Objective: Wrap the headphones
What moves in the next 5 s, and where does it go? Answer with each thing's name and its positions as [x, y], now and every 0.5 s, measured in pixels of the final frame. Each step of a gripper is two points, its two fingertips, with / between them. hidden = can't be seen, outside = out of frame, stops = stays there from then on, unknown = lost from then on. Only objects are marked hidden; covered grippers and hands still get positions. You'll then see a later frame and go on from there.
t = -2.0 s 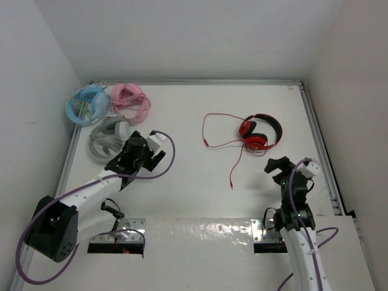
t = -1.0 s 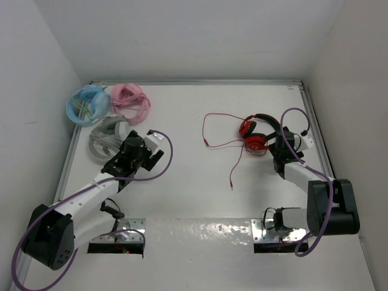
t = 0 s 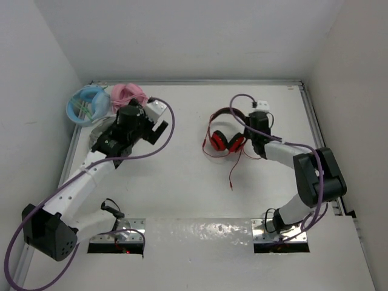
red and black headphones: [228, 130] [184, 148] [184, 145] [166, 105] [148, 72] [145, 65] [153, 70] [155, 72] [157, 78] [162, 92] [175, 133]
robot's left gripper: [139, 114]/[158, 129] [163, 117]/[179, 133] [164, 126]/[166, 128] [138, 104]/[140, 104] [115, 55]/[118, 55] [116, 55]/[119, 55] [125, 63]/[127, 63] [129, 69]/[132, 69] [133, 76]/[135, 75] [135, 88]/[138, 88] [154, 111]/[156, 112]
robot's right gripper: [247, 127]/[248, 127] [195, 127]/[196, 127] [188, 130]/[201, 118] [208, 136]/[226, 118] [221, 151]/[235, 134] [211, 154]/[223, 137] [204, 158]/[217, 142] [190, 137]/[195, 133] [167, 163]/[167, 163] [147, 177]/[148, 177] [197, 125]/[197, 124]

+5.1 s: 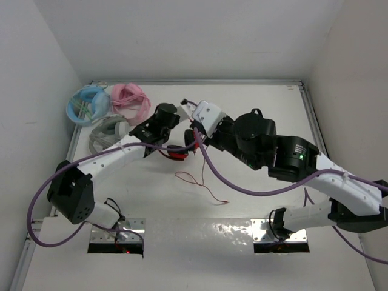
red and black headphones: [178, 141] [188, 154] [195, 168] [201, 161] [201, 143] [192, 112] [174, 75] [155, 60] [136, 51] [139, 64] [160, 113]
robot's left gripper: [159, 113]/[160, 114] [176, 124]/[177, 126] [190, 141]/[191, 143] [195, 131]/[196, 134] [188, 102]/[190, 105] [175, 88]/[177, 90] [140, 69]/[142, 69] [119, 64]/[122, 63] [96, 55]/[99, 55] [98, 58]/[100, 57] [136, 101]/[138, 102]
robot's right gripper: [205, 121]/[205, 121] [243, 101]/[243, 101] [242, 87]/[242, 87] [229, 99]/[229, 99] [200, 144]/[204, 140] [201, 149]/[207, 144] [181, 171]/[181, 171] [166, 193]/[166, 193] [179, 193]/[179, 192] [182, 198]/[182, 198] [192, 147]/[192, 146]

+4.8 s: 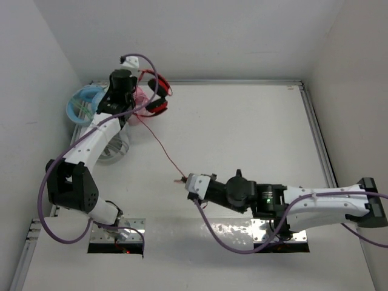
red and black headphones: [150, 94] [177, 145] [188, 156] [191, 159] [194, 147] [199, 130] [193, 110] [171, 70] [159, 61] [158, 83] [175, 125]
robot's left gripper: [118, 85]/[120, 86] [166, 124]/[167, 126] [172, 130]/[173, 132] [172, 130]/[173, 132] [181, 118]/[182, 120] [181, 96]/[183, 98] [166, 84]/[168, 85] [132, 62]/[135, 62] [111, 53]/[114, 53] [116, 64]/[118, 64] [155, 104]/[157, 105]
robot's right gripper: [181, 177]/[182, 177] [230, 98]/[231, 97] [255, 92]/[255, 92] [260, 102]/[260, 102] [227, 107]/[228, 107] [195, 134]/[199, 132] [189, 143]/[189, 143] [161, 187]/[161, 186] [162, 196]/[162, 195] [175, 189]/[175, 188] [226, 125]/[226, 125]

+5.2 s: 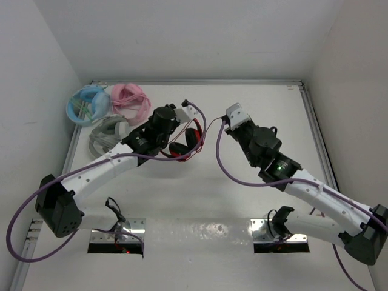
red and black headphones: [182, 139] [176, 120] [157, 80] [135, 48] [109, 39] [125, 64] [164, 105] [177, 131] [183, 151] [186, 148] [195, 139]
robot's left gripper: [160, 110]/[162, 112] [155, 104]/[157, 106] [140, 79]/[142, 79] [109, 53]/[111, 52] [80, 48]/[82, 47] [88, 63]/[90, 63] [138, 87]/[139, 88] [158, 105]/[160, 106] [170, 123]/[171, 124] [172, 121]/[173, 123] [184, 108]/[186, 111]
robot's right gripper: [234, 112]/[235, 112] [239, 107]/[240, 106] [212, 149]/[212, 148] [187, 190]/[187, 189] [177, 197]/[177, 197] [165, 186]/[165, 186] [218, 77]/[218, 77] [262, 57]/[262, 57] [263, 63]/[263, 63] [273, 74]/[274, 74] [250, 97]/[250, 97]

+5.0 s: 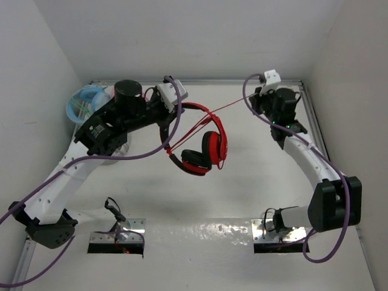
red and black headphones: [195, 139] [198, 121] [191, 94] [183, 98] [180, 116] [190, 127] [197, 129] [199, 131] [198, 133] [195, 132] [191, 127]
robot's left gripper: [184, 108]/[186, 111] [186, 93]/[188, 95] [175, 83]/[177, 84] [160, 92]/[162, 92] [154, 107]/[156, 107] [160, 101]/[162, 102] [172, 111]/[174, 113] [180, 112]/[182, 113] [180, 114]/[182, 115] [171, 111]/[173, 113] [163, 108]/[165, 109]
robot's right gripper: [250, 97]/[250, 97] [206, 143]/[206, 143] [178, 153]/[178, 153] [152, 162]/[152, 162] [176, 154]/[176, 154] [210, 143]/[210, 143] [221, 142]/[221, 141] [216, 149]/[216, 149] [210, 153]/[212, 149] [213, 164]/[228, 146] [221, 164]/[235, 150]

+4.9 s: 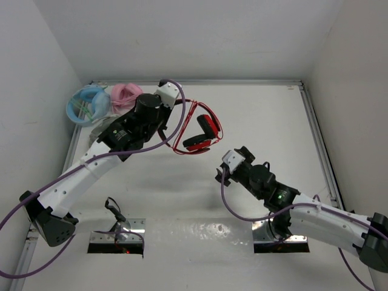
red and black headphones: [191, 127] [191, 131] [192, 135] [191, 135] [190, 137] [200, 136] [225, 125] [242, 110] [257, 93] [270, 99] [274, 103]
robot's left gripper: [165, 108]/[167, 110] [166, 114]/[168, 115] [168, 118]/[170, 119] [167, 117]/[169, 119] [166, 120]/[168, 121] [166, 113]/[182, 126] [148, 112]/[169, 126] [137, 135]/[156, 148] [137, 132]/[157, 144] stops
robot's right gripper: [217, 167]/[233, 149] [221, 139]/[243, 124] [200, 130]/[218, 115] [199, 130]/[213, 122] [201, 129]/[207, 126] [209, 131]/[215, 128] [242, 124]/[248, 124] [255, 113]/[262, 114] [275, 101]/[280, 103] [287, 107]/[292, 109] [281, 108]/[298, 116]

